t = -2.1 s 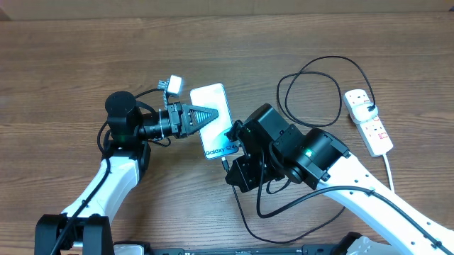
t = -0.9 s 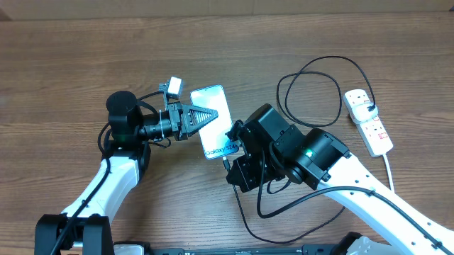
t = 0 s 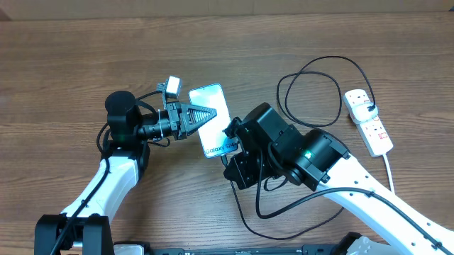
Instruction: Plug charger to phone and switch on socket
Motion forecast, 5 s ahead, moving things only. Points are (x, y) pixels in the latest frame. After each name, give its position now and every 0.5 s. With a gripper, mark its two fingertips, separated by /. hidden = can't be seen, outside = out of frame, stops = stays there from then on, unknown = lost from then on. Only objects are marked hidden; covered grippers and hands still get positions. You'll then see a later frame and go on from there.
robot's right gripper: (229, 173)/(229, 173) (231, 173)/(236, 171) (245, 181)/(265, 172) (264, 168)/(283, 161) (234, 176)/(248, 169) (225, 168)/(231, 165) (225, 162)/(225, 162) (223, 160)/(223, 159) (224, 160)/(224, 160) (216, 169)/(236, 160) (223, 175)/(235, 171)

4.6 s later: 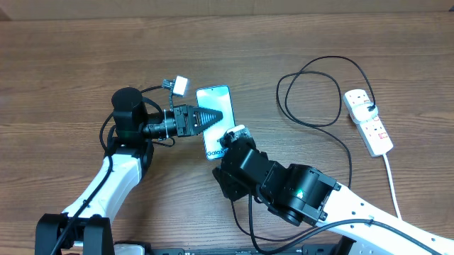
Galaxy smartphone: (217, 122) (217, 120) (215, 119) (213, 117) (223, 121) (230, 127) (219, 136) (213, 138) (211, 139) (208, 141) (207, 142)
black charger cable plug: (223, 163) (224, 161) (223, 160) (222, 158) (230, 162) (235, 166) (217, 170) (212, 171) stops
robot's left gripper: (220, 115)/(220, 115) (220, 113)/(220, 113) (219, 112)/(219, 112) (217, 111)/(217, 111) (220, 113)/(220, 113) (234, 130)/(235, 130) (219, 134)/(219, 134) (212, 129)/(212, 129) (210, 132)/(210, 132) (207, 134)/(209, 133) (205, 138)/(212, 137)
robot's right gripper: (219, 173)/(239, 163) (225, 174)/(235, 172) (224, 167)/(224, 167) (220, 166)/(222, 166) (215, 170)/(238, 162) (274, 162)/(312, 157) (278, 160)/(319, 156) stops

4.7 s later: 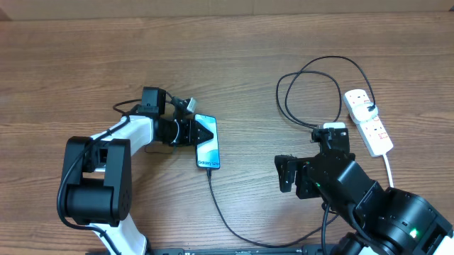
robot's left gripper: (206, 137)/(210, 136) (203, 138)/(212, 137) (203, 138)/(213, 136) (202, 136)/(212, 135) (198, 131)/(212, 130) (187, 134)/(210, 129) (150, 105)/(183, 101) (99, 161)/(148, 152) (89, 187)/(138, 174) (84, 187)/(134, 173) (83, 186)/(133, 172)
robot's right gripper: (279, 161)/(321, 157) (279, 161)/(320, 157) (270, 160)/(311, 156) (264, 155)/(305, 153) (259, 150)/(299, 149) (255, 149)/(294, 147) (290, 146)/(297, 147) (356, 137)/(356, 137) (386, 135)/(386, 135) (378, 126)/(378, 126) (386, 128)/(386, 128)

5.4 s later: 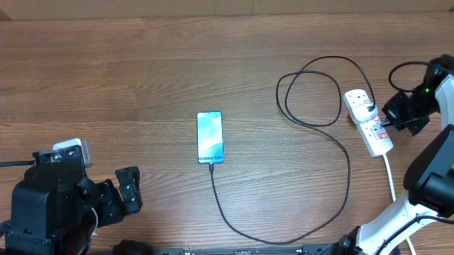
robot's left gripper: (83, 186)/(133, 172) (79, 186)/(130, 171) (77, 186)/(128, 171) (77, 186)/(128, 171) (77, 186)/(128, 171) (77, 186)/(128, 171) (77, 186)/(128, 171) (77, 186)/(128, 171) (72, 191)/(123, 175) (36, 251)/(88, 236) outside
robot's right gripper: (385, 126)/(385, 126) (384, 120)/(384, 120) (375, 123)/(375, 123) (382, 113)/(382, 113) (388, 117)/(388, 117) (382, 122)/(382, 122) (379, 120)/(379, 120) (377, 121)/(377, 121) (376, 125)/(376, 125) (415, 39)/(415, 39) outside

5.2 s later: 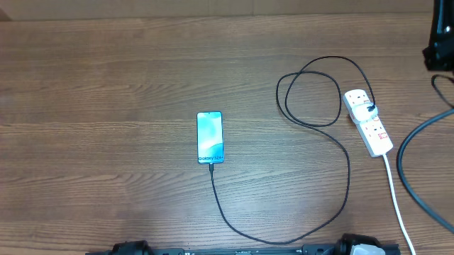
robot's left gripper: outside outside outside/(62, 252) (76, 155)/(111, 144) (102, 149)/(134, 140) (109, 156)/(140, 145) (109, 156)/(140, 145) (113, 154)/(144, 145) (112, 155)/(144, 145) (109, 153)/(147, 148) (108, 152)/(147, 148)
robot's right gripper: outside (420, 92)/(423, 92) (420, 140)/(426, 140) (453, 147)/outside (450, 148)/outside outside outside outside outside outside outside

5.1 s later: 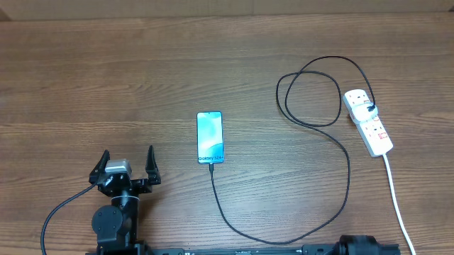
robot's right gripper: outside outside outside (418, 220)/outside (337, 133)/(379, 124) (331, 134)/(361, 135) (325, 141)/(354, 147) (326, 141)/(355, 146) (357, 138)/(387, 150) (340, 140)/(377, 144) (328, 143)/(367, 142)

